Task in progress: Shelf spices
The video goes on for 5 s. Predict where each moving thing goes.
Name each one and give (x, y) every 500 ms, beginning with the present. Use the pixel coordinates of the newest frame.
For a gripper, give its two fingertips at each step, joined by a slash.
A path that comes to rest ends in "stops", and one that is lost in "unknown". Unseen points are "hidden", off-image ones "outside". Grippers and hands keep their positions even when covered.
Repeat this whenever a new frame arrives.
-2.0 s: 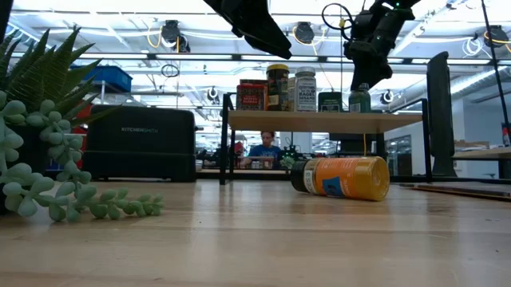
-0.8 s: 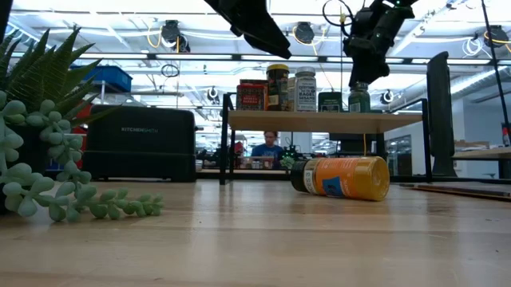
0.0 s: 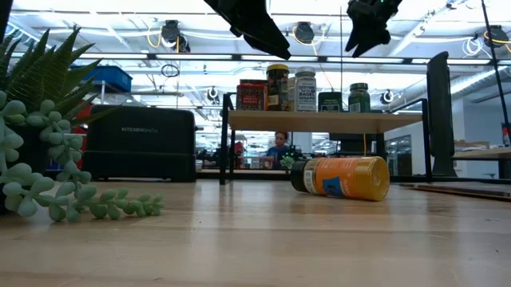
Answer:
orange spice bottle with black cap: (341, 178) (341, 178) (341, 178) (341, 178) (341, 178) (341, 178) (335, 178) (331, 178) (335, 178) (340, 178) (353, 178)
robot's left gripper: (290, 57)/(287, 47) (290, 56)/(287, 47) (289, 57)/(285, 46) (289, 56)/(283, 34) (303, 122)/(310, 109) (282, 163)/(292, 163) (282, 193)/(301, 189) (294, 192)/(314, 178) (303, 186)/(321, 170) (311, 174)/(328, 155) (299, 191)/(316, 171)
robot's right gripper: (347, 51)/(353, 57) (347, 41)/(351, 49) (357, 9)/(356, 23) outside (428, 11)/(405, 38) (402, 76)/(386, 102) (364, 141)/(360, 154) (337, 164)/(335, 176) (338, 164)/(334, 176) (358, 180)/(355, 189) (372, 187)/(372, 191)

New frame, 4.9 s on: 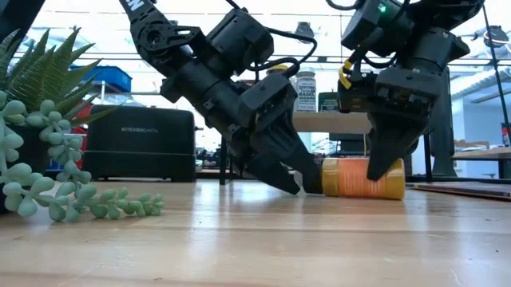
orange spice bottle with black cap: (354, 178) (347, 177) (341, 173) (335, 170) (322, 151) (319, 113) (318, 71) (317, 28) (315, 11) (312, 2) (311, 2)
robot's left gripper: (297, 192)/(313, 175) (304, 187)/(321, 167) (309, 181)/(324, 163) (311, 174)/(329, 157) (305, 162)/(322, 140) (318, 110)/(331, 83) (323, 70)/(331, 40) (304, 39)/(309, 9) (322, 16)/outside outside outside
robot's right gripper: (380, 193)/(379, 197) (360, 178)/(361, 184) (350, 173)/(351, 179) (348, 173)/(348, 175) (333, 158)/(334, 160) (328, 75)/(327, 85) (335, 55)/(333, 66) (326, 30)/(324, 42) (320, 7)/(317, 20) outside/(315, 4) outside/(322, 16)

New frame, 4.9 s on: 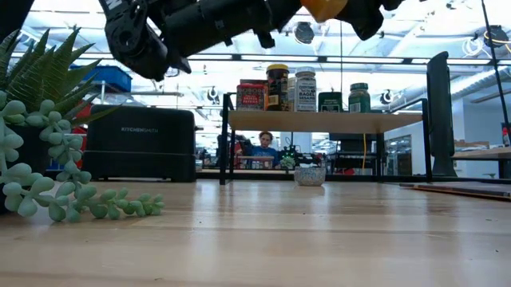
orange spice bottle with black cap: (313, 2) (305, 2) (305, 3) (306, 3) (306, 3) (305, 4) stops
robot's left gripper: outside outside (314, 7)/outside outside (316, 3)/outside (315, 6)/outside (314, 7)/outside (314, 10)/outside (313, 12)/(317, 1) (313, 12)/(317, 1) (312, 12)/outside
robot's right gripper: outside/(316, 8) outside/(342, 9) outside outside outside outside outside outside outside outside outside

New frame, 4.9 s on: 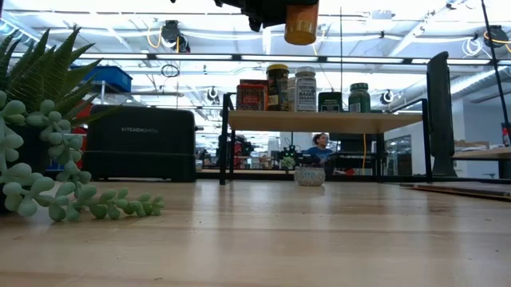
orange spice bottle with black cap: (302, 6) (304, 4) (307, 1) (315, 1) (328, 3) (342, 22) (347, 37) (348, 55) (356, 66) (363, 83) (361, 89)
robot's left gripper: (312, 13)/outside (313, 12)/outside (312, 13)/outside (310, 27)/(316, 11) (314, 42)/(321, 28) (316, 49)/(323, 35) (322, 66)/(328, 55) (325, 61)/(331, 47) (324, 64)/(328, 51) (326, 60)/(332, 45) (326, 60)/(332, 46)
robot's right gripper: outside outside outside outside outside (343, 6)/(342, 13) (345, 23)/(346, 29) (343, 39)/(345, 45) (354, 53)/(357, 59) (358, 67)/(361, 73) (356, 72)/(360, 77)

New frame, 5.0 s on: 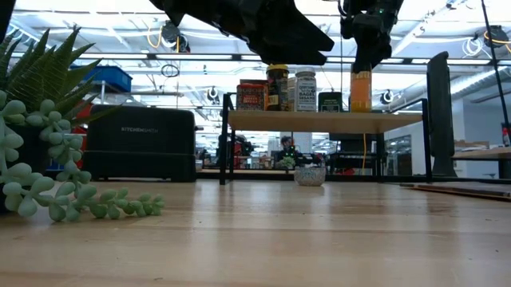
robot's left gripper: (326, 60)/(332, 46) (326, 60)/(331, 46) (326, 60)/(331, 45) (326, 60)/(331, 45) (326, 60)/(331, 46) (325, 61)/(330, 48) (311, 51)/(316, 38) (298, 20)/(303, 5) (293, 3)/outside outside outside
robot's right gripper: (356, 72)/(360, 77) (352, 75)/(355, 80) (351, 80)/(354, 84) (351, 79)/(355, 85) (354, 67)/(358, 75) (366, 25)/(370, 35) outside/(356, 2) outside outside outside outside

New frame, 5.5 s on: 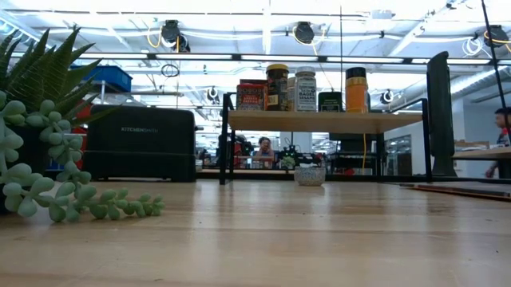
robot's left gripper: outside outside outside (165, 19)/(159, 1) (160, 28)/(152, 11) (157, 49)/(151, 33) (157, 62)/(153, 47) (158, 65)/(154, 51) stops
robot's right gripper: outside outside outside outside outside (413, 1)/(389, 20) (425, 9)/(401, 28) (409, 35)/(393, 51) (398, 49)/(389, 64) (397, 54)/(388, 68) (397, 53)/(388, 68)

